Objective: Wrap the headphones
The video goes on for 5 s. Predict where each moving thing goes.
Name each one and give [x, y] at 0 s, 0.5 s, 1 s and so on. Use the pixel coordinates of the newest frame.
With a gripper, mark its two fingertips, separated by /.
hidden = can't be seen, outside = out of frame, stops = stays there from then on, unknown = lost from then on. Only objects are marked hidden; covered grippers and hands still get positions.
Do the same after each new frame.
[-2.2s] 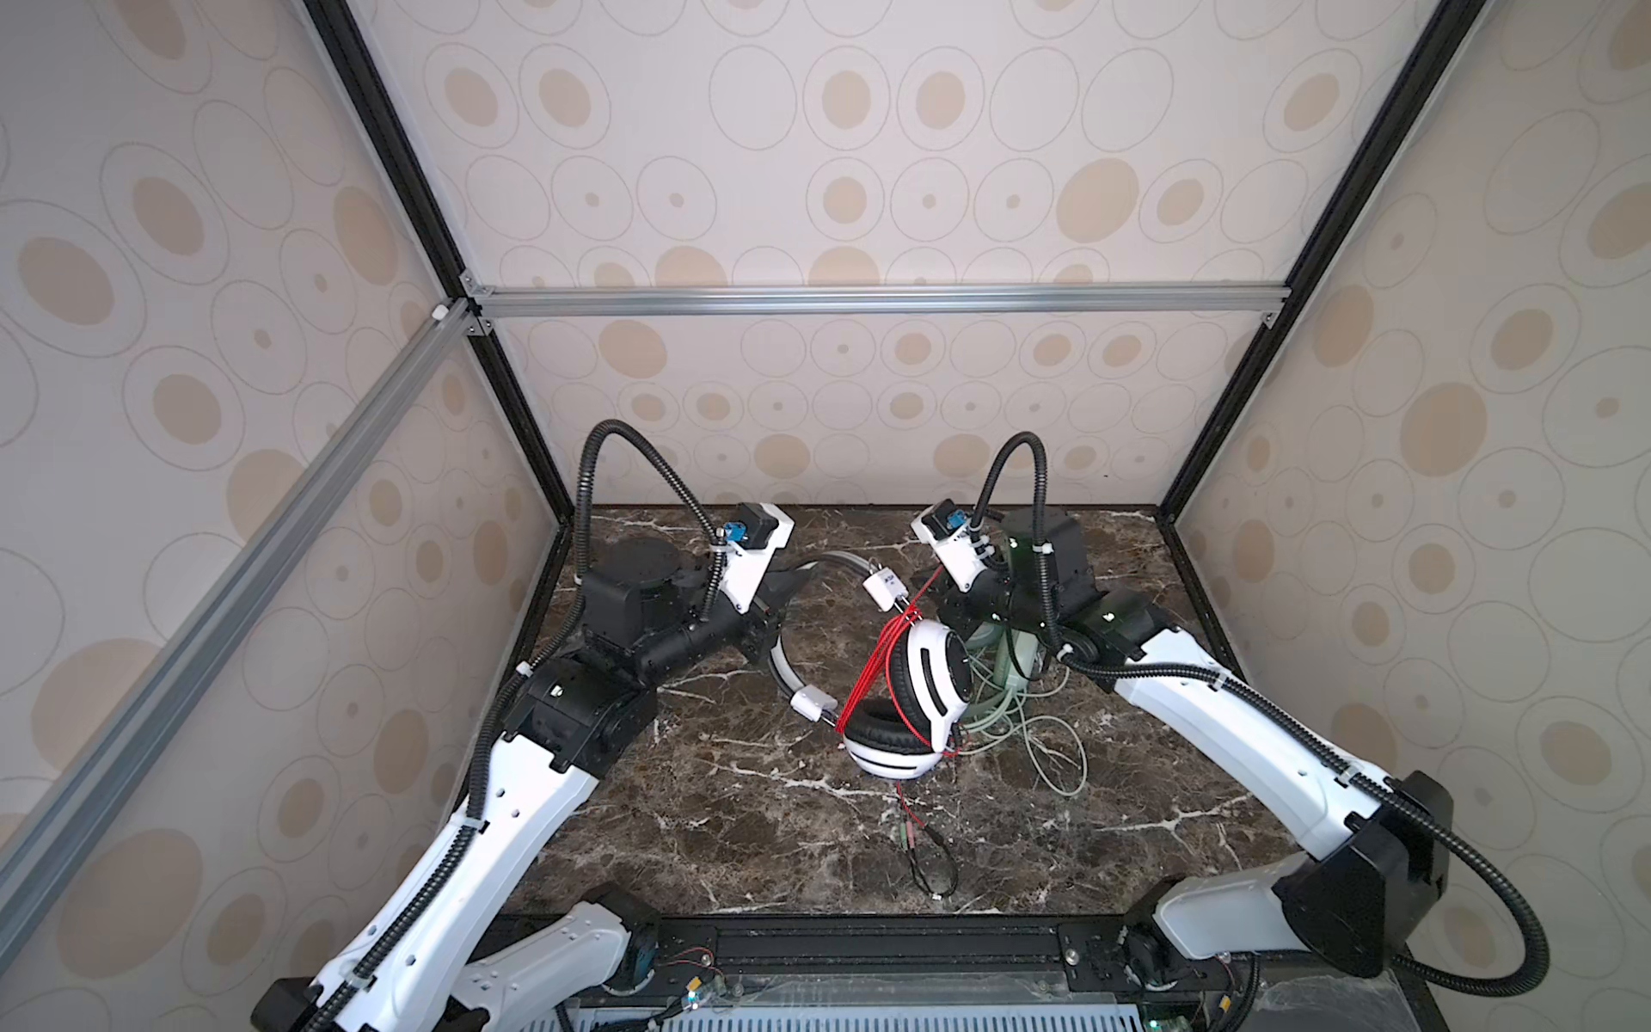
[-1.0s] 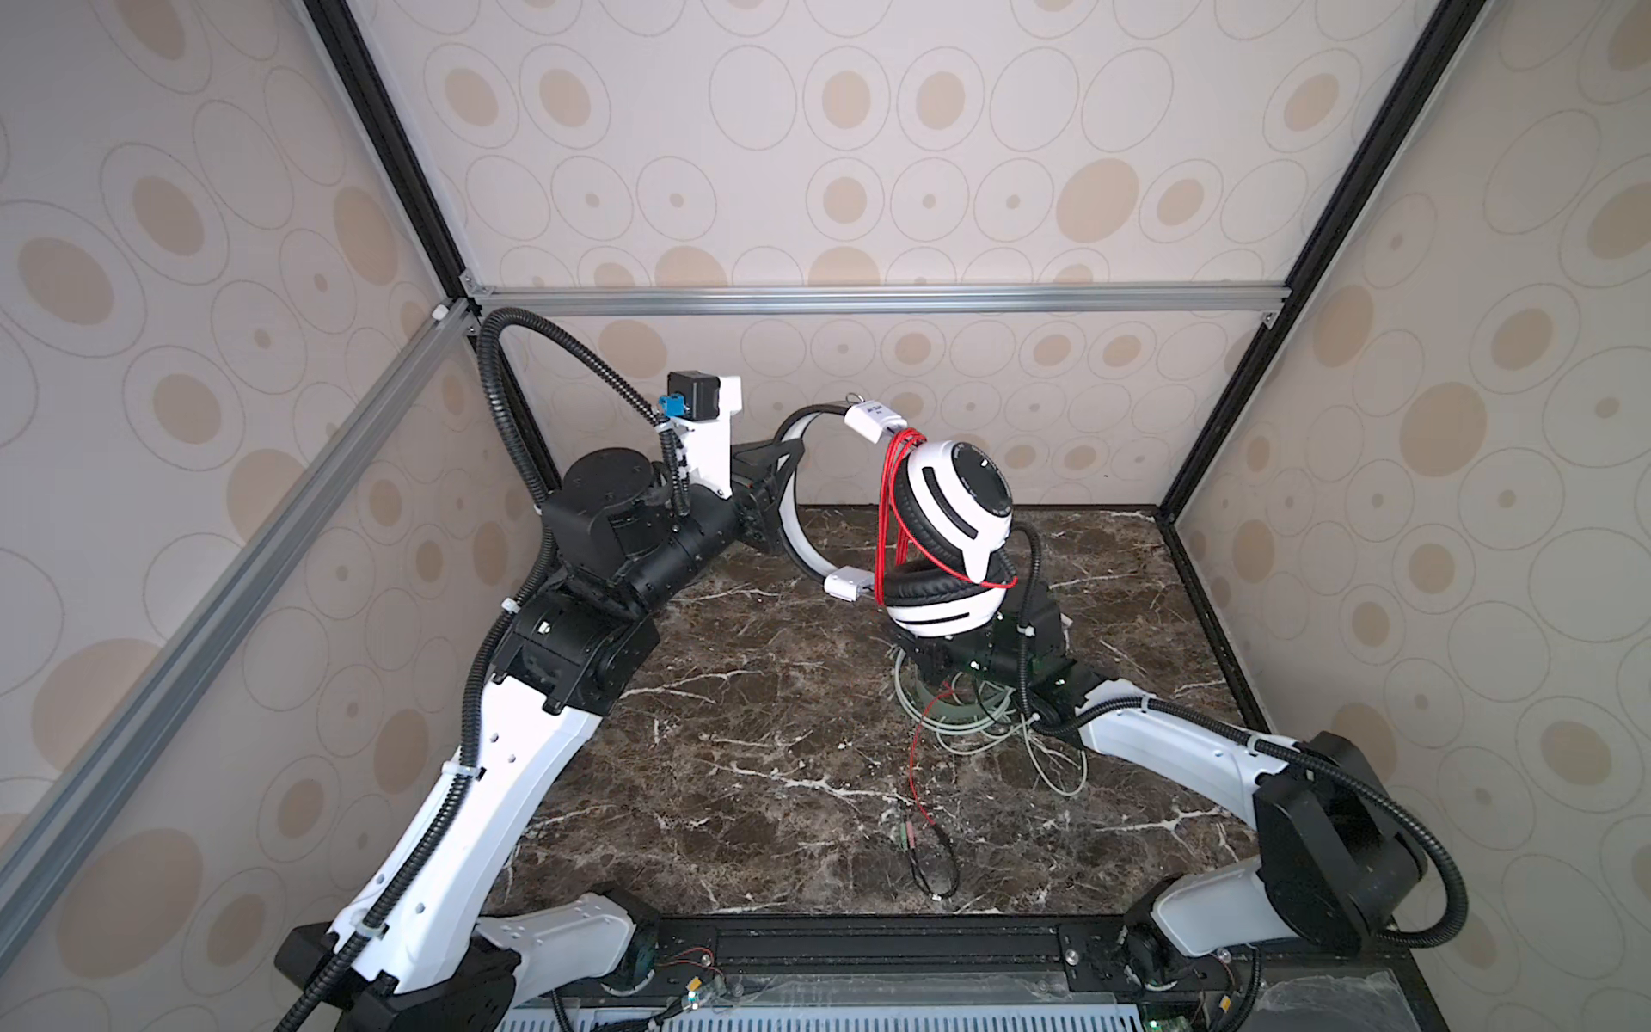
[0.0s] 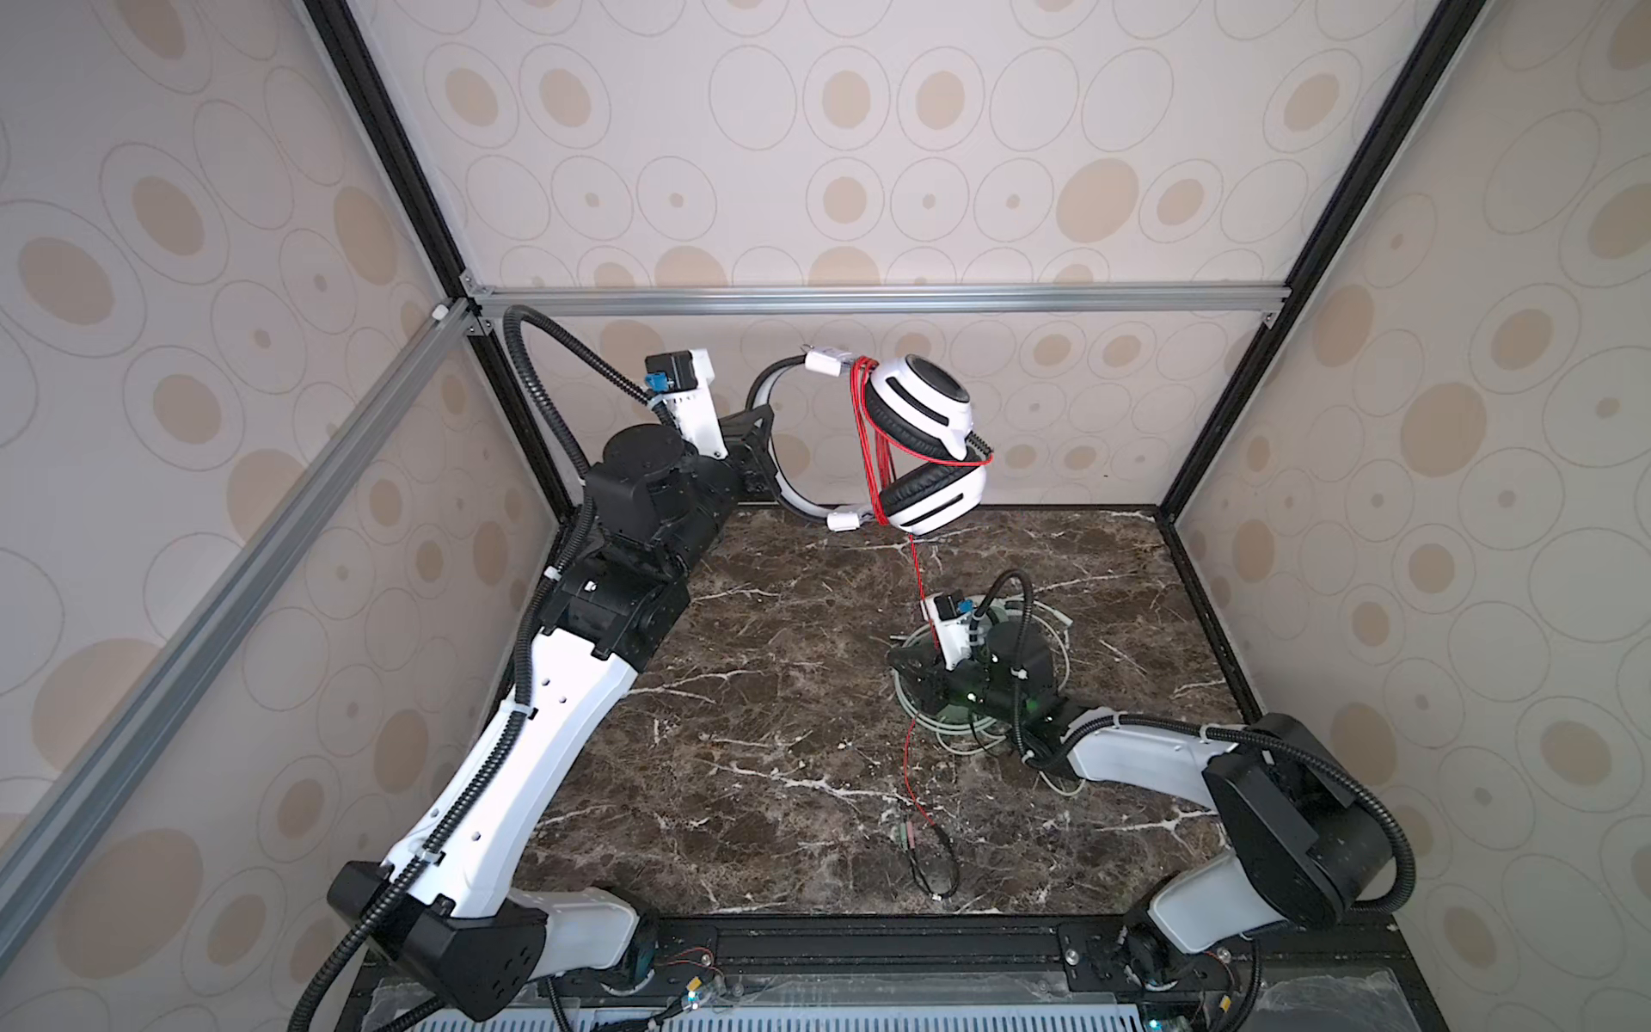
white and black headphones: [893, 446] [869, 475] [845, 503] [831, 537] [836, 623] [851, 674] [864, 688] [871, 689] [891, 672] [914, 619] [931, 584]
red headphone cable: [893, 516] [875, 542] [858, 568] [849, 599] [849, 658] [855, 670] [873, 666] [884, 661] [891, 656] [905, 616] [916, 582]
left gripper: [771, 413]/[769, 439] [765, 447]/[765, 470] [758, 481]/[761, 501] [758, 519]/[764, 537] [772, 589]/[771, 609] [777, 623]/[769, 642] [781, 631]/[771, 651] [786, 611]/[776, 631] [808, 560]/[791, 583] [821, 496]/[803, 519] [825, 466]/[807, 489]
right gripper: [893, 655]/[895, 663] [895, 682]/[900, 689] [898, 709]/[904, 715] [903, 725]/[911, 730] [901, 681]/[909, 686] [919, 643]/[927, 648] [936, 619]/[943, 624] [951, 614]/[959, 619] [967, 618]/[972, 626] [982, 640]/[985, 648] [975, 666]/[978, 673]

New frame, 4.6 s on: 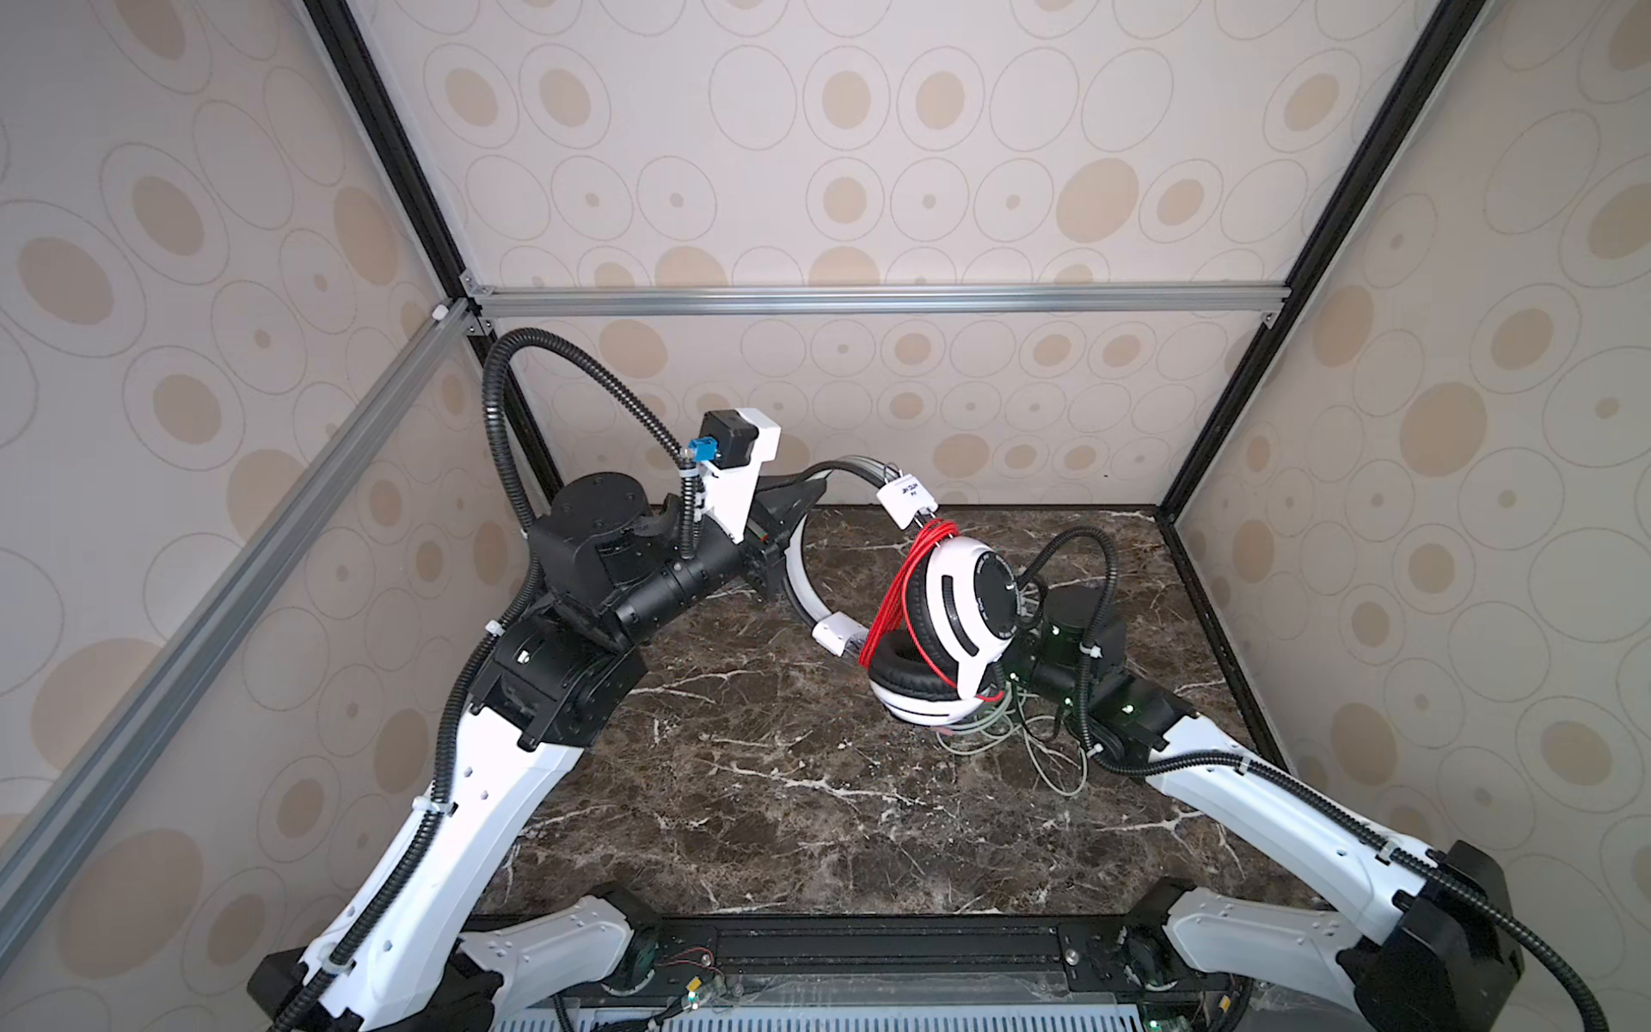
white and black headphones: [918, 606] [934, 578] [934, 565] [933, 550] [931, 537] [932, 537] [934, 537] [929, 513] [918, 463] [892, 438] [849, 455]
red headphone cable: [908, 606] [918, 575] [918, 562] [918, 548] [916, 537] [916, 537] [916, 537] [913, 520] [906, 487] [883, 473] [844, 488]
left gripper: [823, 482]/[805, 506] [825, 462]/[808, 485] [823, 454]/[805, 477] [821, 447]/[803, 470] [815, 441]/[800, 464] [816, 441]/[801, 464] [818, 440]/[802, 463] [805, 429]/[793, 454] [783, 412]/[779, 438] [763, 413]/[767, 439] [746, 438]/[751, 463]
right gripper: [985, 645]/[988, 653] [973, 671]/[975, 679] [934, 691]/[936, 699] [905, 699]/[908, 707] [911, 712]/[913, 720] [909, 705]/[910, 713] [914, 690]/[910, 698] [924, 693]/[918, 701] [923, 712]/[918, 720] [897, 731]/[891, 738] [868, 760]/[860, 766]

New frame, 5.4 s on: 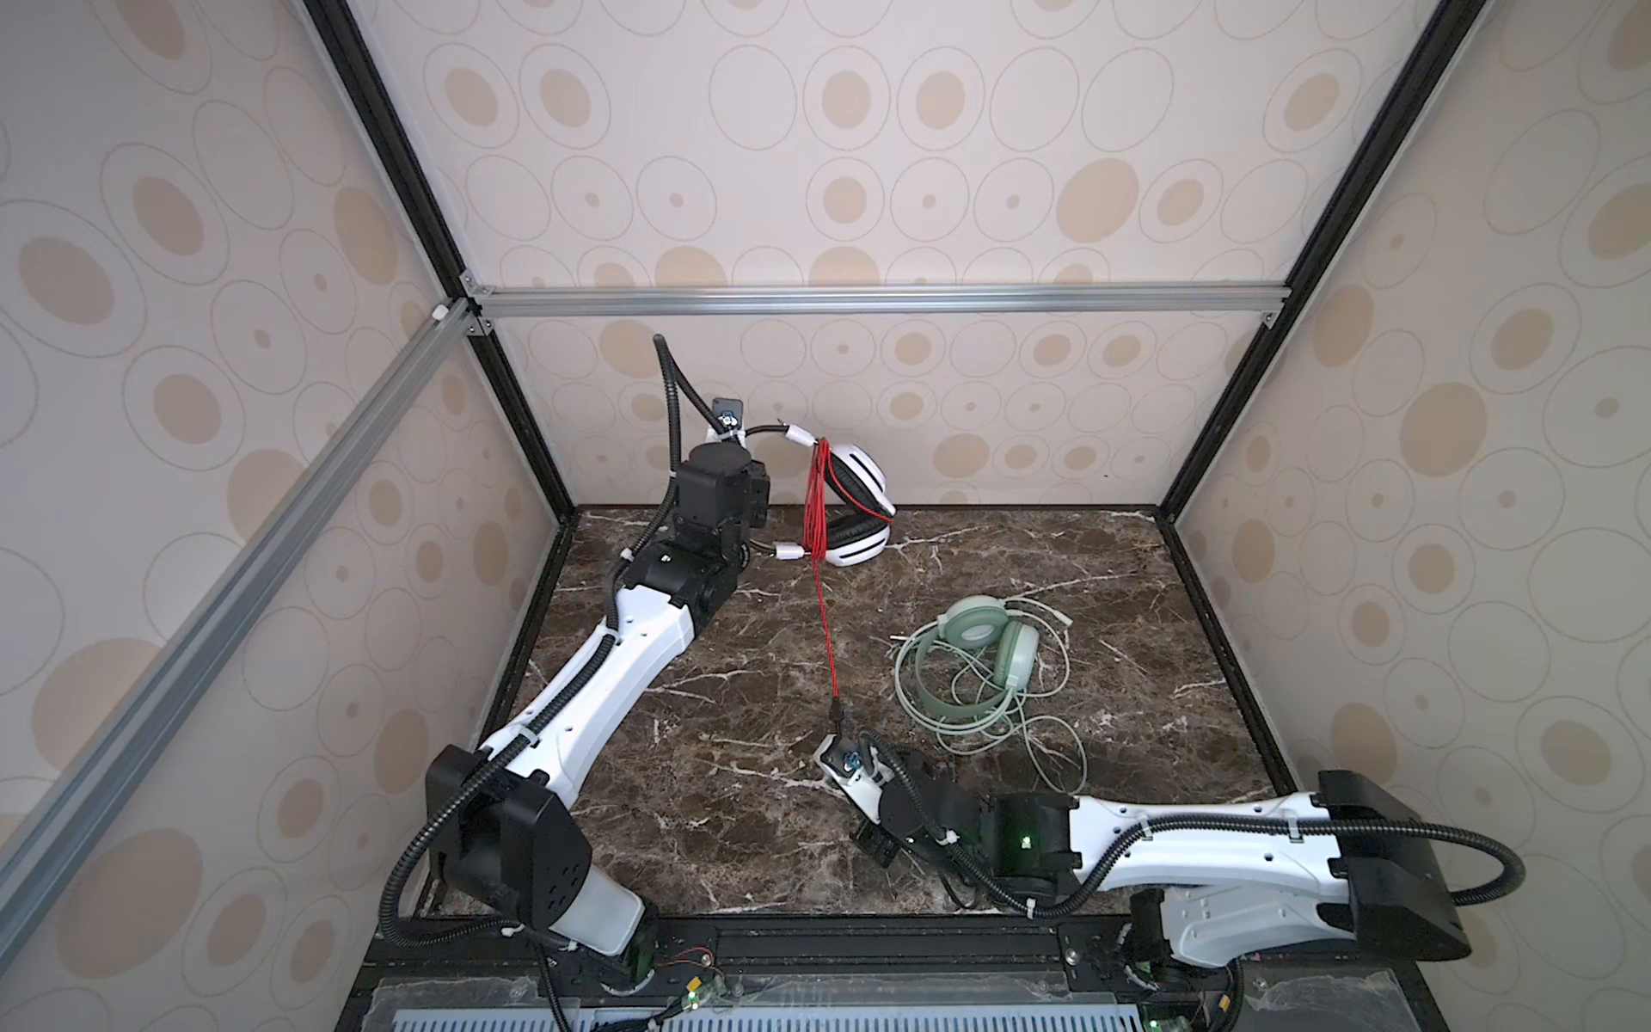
white and black headphones: [828, 501] [819, 581] [840, 658] [862, 693] [868, 706] [880, 706] [893, 698] [907, 686] [922, 665] [931, 650] [929, 636]
red headphone cable: [823, 529] [817, 590] [840, 660] [865, 690] [872, 699] [881, 698] [892, 688] [904, 676] [916, 657] [920, 642] [918, 631]
left gripper: [753, 477]/[758, 498] [762, 549]/[764, 567] [780, 611]/[773, 629] [799, 643]/[789, 661] [799, 650]/[789, 668] [808, 638]/[796, 657] [821, 606]/[807, 628] [835, 574]/[818, 597] [849, 540]/[828, 564] [849, 524]/[829, 547] [843, 516]/[825, 539]
right gripper: [849, 787]/[841, 792] [894, 742]/[902, 747] [920, 650]/[927, 655] [938, 614]/[946, 619] [955, 610]/[963, 616] [959, 615]/[966, 623] [958, 623]/[962, 631] [958, 633]/[960, 641] [960, 646]/[963, 654] [971, 664]/[971, 671] [982, 688]/[982, 696]

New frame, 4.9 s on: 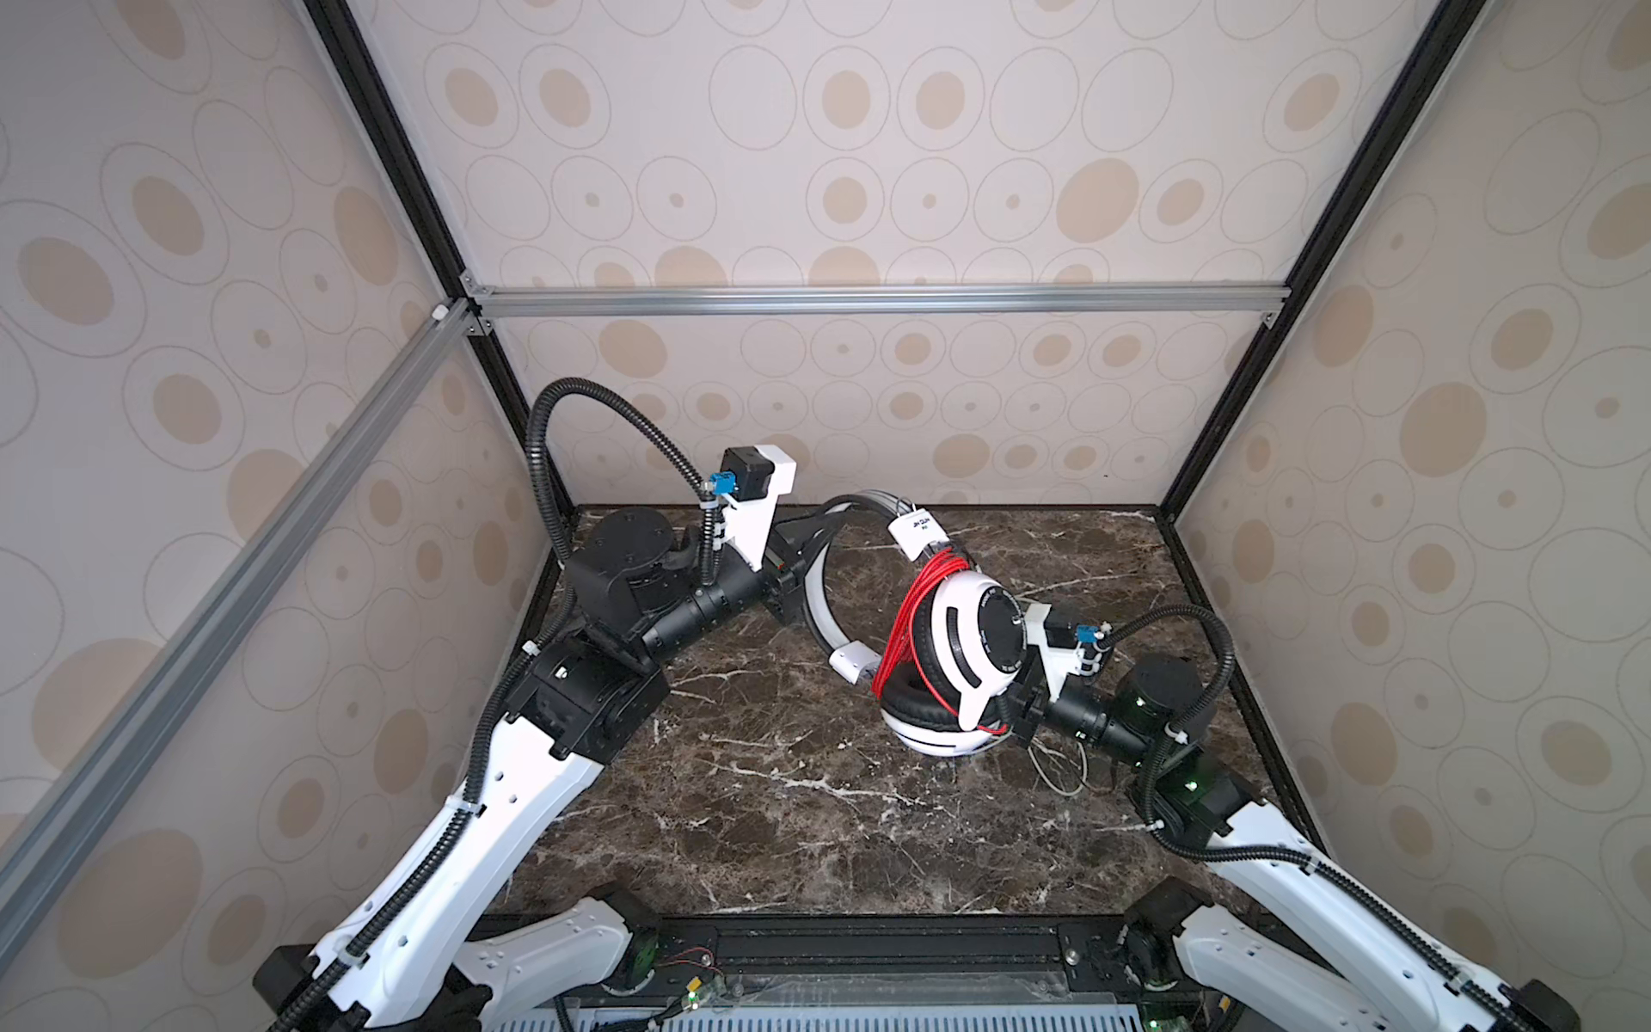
white and black headphones: [929, 637] [929, 634] [929, 629] [930, 625] [931, 624] [931, 624] [932, 618] [935, 586] [934, 562] [929, 547] [924, 550]
red headphone cable: [918, 632] [918, 628] [918, 625] [920, 623] [921, 622] [921, 622] [921, 615] [921, 583] [918, 565] [913, 544] [911, 550]
left gripper: [843, 516]/[825, 539] [842, 516]/[824, 539] [841, 514]/[823, 538] [843, 513]/[824, 537] [843, 513]/[825, 537] [843, 513]/[825, 537] [842, 510]/[825, 534] [832, 494]/[820, 519] [823, 506]/[818, 529] [810, 519]/[813, 542] [802, 529]/[808, 552]
right gripper: [980, 686]/[980, 694] [986, 694]/[986, 703] [991, 697]/[991, 707] [992, 692]/[992, 702] [990, 684]/[990, 694] [989, 676]/[989, 686] [988, 670]/[987, 680] [986, 667]/[984, 677] [962, 663]/[957, 671] [924, 650]/[918, 658] [918, 663]/[913, 671]

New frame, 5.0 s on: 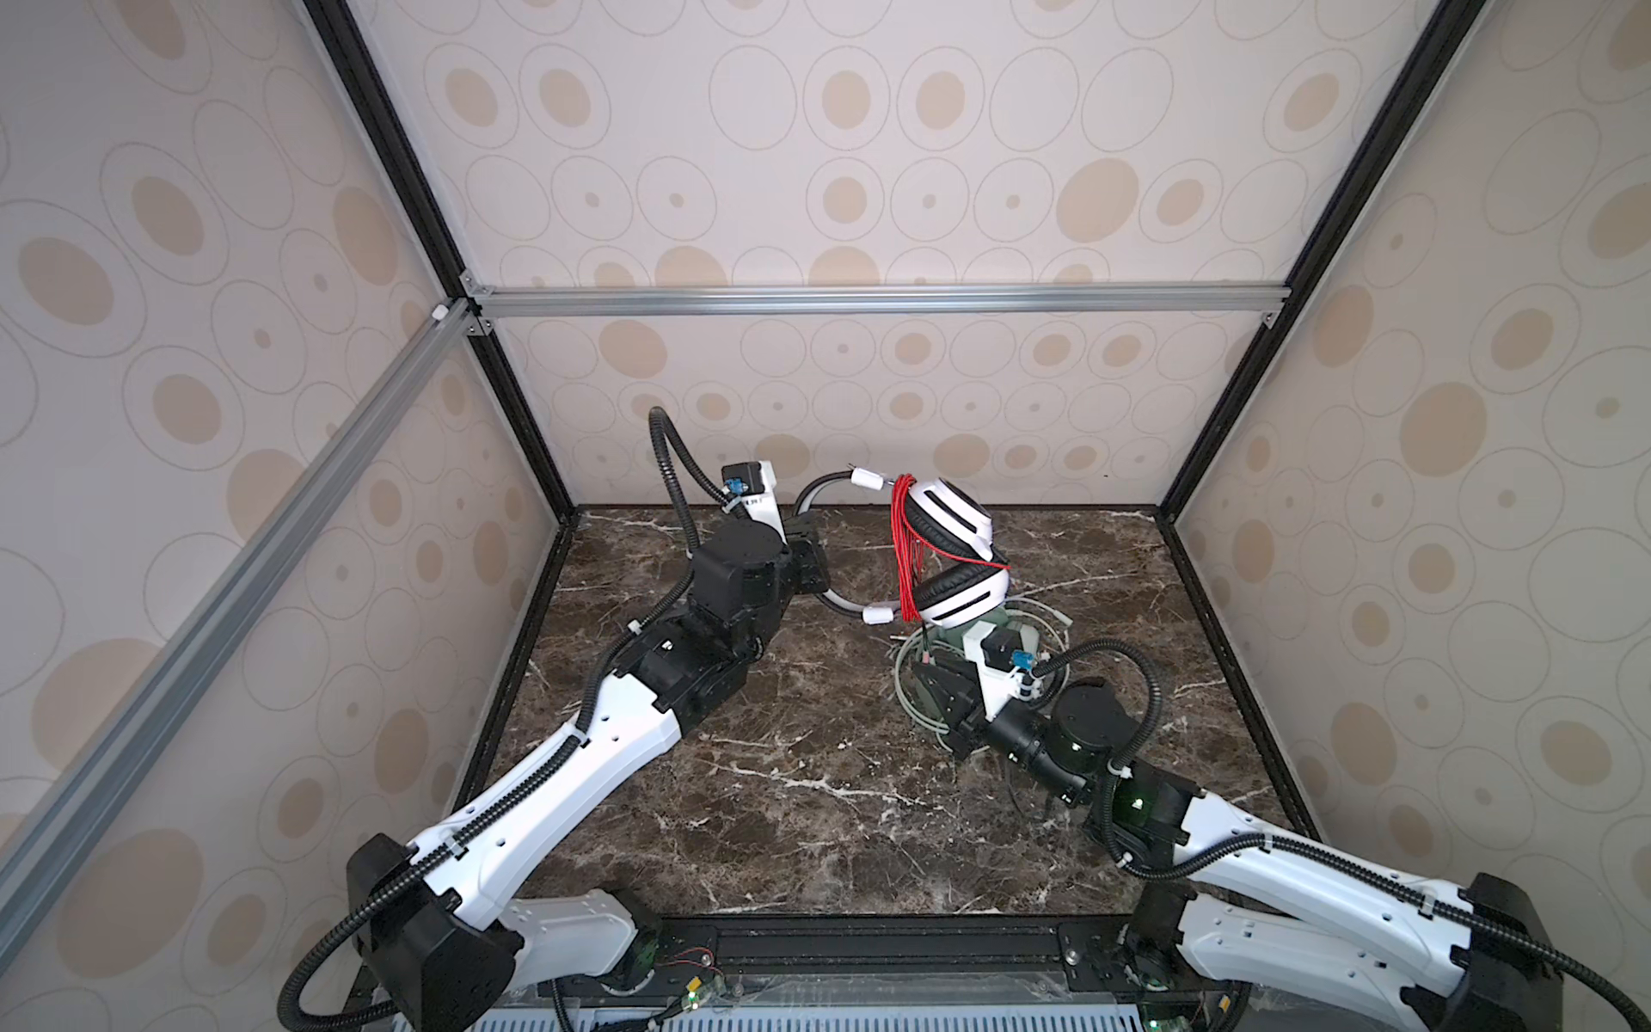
white and black headphones: [924, 550] [925, 562] [928, 573] [918, 582] [909, 599] [875, 612] [855, 616] [854, 605] [872, 580] [884, 569] [889, 578]
red headphone cable: [911, 550] [914, 565] [917, 575] [907, 584] [903, 597] [869, 614] [851, 620] [849, 609] [860, 582] stops
left gripper: [802, 529]/[808, 552] [818, 551]/[823, 571] [830, 567]/[835, 585] [822, 579]/[825, 597] [820, 589]/[823, 607] [787, 595]/[789, 613] [766, 598]/[768, 616] [761, 578]/[761, 597] [772, 534]/[768, 556] [781, 512]/[773, 535] [785, 521]/[778, 544]
right gripper: [918, 663]/[913, 671] [917, 662]/[910, 668] [917, 656]/[910, 661] [907, 653]/[900, 658] [899, 657]/[880, 662] [911, 640]/[879, 654] [956, 640]/[924, 654] [975, 643]/[947, 656] [959, 644]/[935, 659] [944, 638]/[926, 655] [931, 620]/[920, 642]

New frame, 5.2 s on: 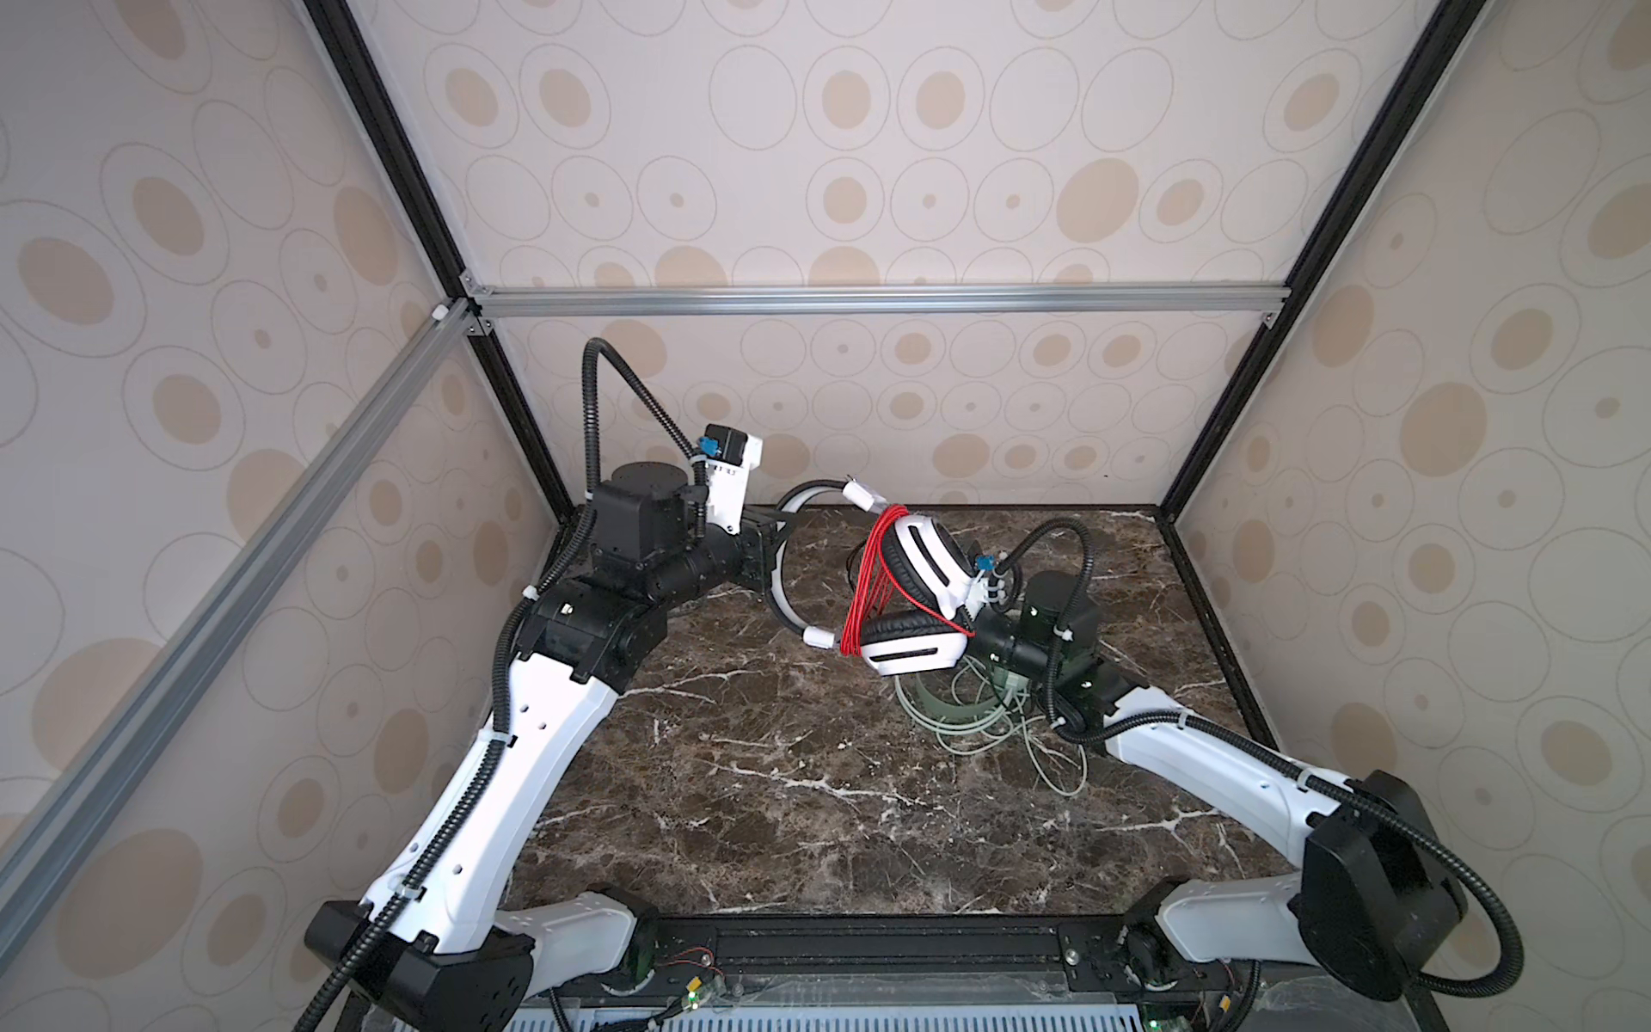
white and black headphones: [890, 580] [890, 580] [890, 575] [866, 555] [854, 553] [848, 557] [843, 570] [808, 609] [820, 614] [828, 606] [823, 591]
red headphone cable: [875, 583] [874, 582] [872, 578] [852, 556] [843, 554] [841, 558] [838, 568] [802, 614] [815, 614] [818, 609] [818, 593]
left gripper: [787, 524]/[779, 547] [787, 524]/[779, 547] [787, 524]/[779, 547] [760, 530]/[759, 553] [750, 541]/[752, 563] [749, 550]/[752, 570] [756, 570]/[758, 588] [733, 609]/[735, 627] [753, 617]/[756, 632] [756, 596]/[756, 619] [756, 568]/[756, 599]
right gripper: [926, 614]/[918, 637] [910, 614]/[905, 634] [905, 614]/[903, 627] [883, 626]/[878, 635] [869, 633]/[864, 639] [860, 634]/[855, 639] [851, 630]/[846, 635] [833, 660]/[828, 668] [831, 653]/[825, 660] [841, 635]/[833, 658] [911, 593]/[911, 635]

